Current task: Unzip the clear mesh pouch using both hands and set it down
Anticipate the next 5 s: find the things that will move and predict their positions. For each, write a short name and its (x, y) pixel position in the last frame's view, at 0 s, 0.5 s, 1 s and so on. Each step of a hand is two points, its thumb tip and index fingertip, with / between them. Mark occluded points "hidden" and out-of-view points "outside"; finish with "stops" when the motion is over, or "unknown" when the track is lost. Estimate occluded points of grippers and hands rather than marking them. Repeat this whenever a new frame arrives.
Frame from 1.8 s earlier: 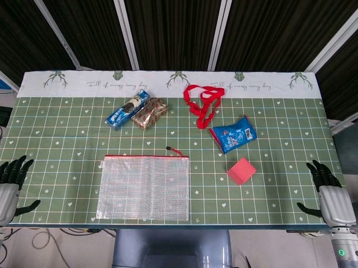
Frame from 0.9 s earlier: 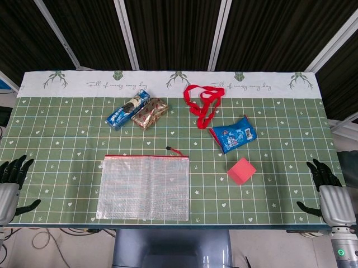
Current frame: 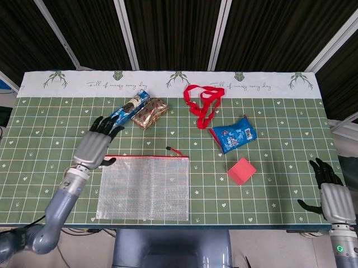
clear mesh pouch with red zipper: (144, 188) (144, 188) (144, 188) (144, 188) (144, 188) (144, 188) (144, 187) (152, 181) (164, 174) (173, 170) (175, 169)
left robot hand: (115, 159)/(124, 128) (147, 150)/(154, 129) (164, 148)/(169, 132) (170, 148)/(175, 138) (171, 149)/(175, 143) (172, 149)/(174, 146) (177, 147)/(178, 144) (187, 139)/(189, 135) (198, 135)/(200, 131) (204, 133)/(207, 129) (206, 132)/(208, 128)
right robot hand: (298, 200)/(309, 161) (297, 201)/(309, 161) (296, 201)/(308, 162) (296, 201)/(309, 162) (297, 201)/(310, 162) (297, 201)/(310, 162) (296, 202)/(310, 162) (291, 199)/(305, 160) (265, 182)/(276, 149) (228, 165)/(234, 144) (210, 154)/(214, 142)

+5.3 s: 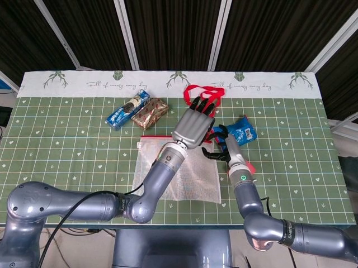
clear mesh pouch with red zipper: (177, 169) (177, 168) (177, 167) (177, 166) (177, 166) (178, 166) (184, 164) (189, 159) (192, 152) (191, 144) (195, 140)
left robot hand: (207, 132)/(209, 128) (205, 131)/(208, 128) (204, 130)/(207, 127) (204, 130)/(206, 126) (204, 130)/(206, 127) (203, 130)/(205, 127) (191, 128)/(193, 125) (183, 128)/(186, 125) (172, 125)/(174, 122) (152, 121)/(155, 118) (137, 116)/(139, 113)
right robot hand: (202, 148)/(206, 139) (206, 144)/(207, 137) (209, 142)/(209, 137) (210, 142)/(210, 137) (209, 141)/(210, 137) (209, 140)/(209, 136) (213, 137)/(213, 133) (217, 131)/(218, 127) (228, 124)/(230, 120) (239, 121)/(241, 118) (245, 120)/(247, 116)

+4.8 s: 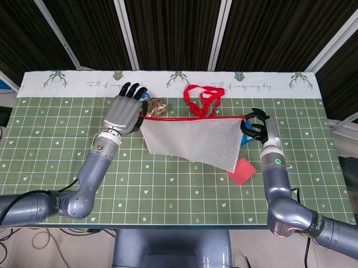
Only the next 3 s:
clear mesh pouch with red zipper: (194, 140) (196, 139) (197, 138) (197, 139) (196, 147) stops
left robot hand: (142, 117)/(144, 114) (130, 113)/(131, 111) (124, 110)/(126, 107) (123, 111)/(126, 108) (129, 127)/(134, 98) (115, 148)/(120, 106) (65, 191)/(66, 149)
right robot hand: (243, 121)/(245, 117) (249, 119)/(251, 116) (252, 119)/(255, 116) (250, 120)/(252, 117) (235, 130)/(260, 102) (247, 147)/(269, 109) (279, 186)/(285, 145)

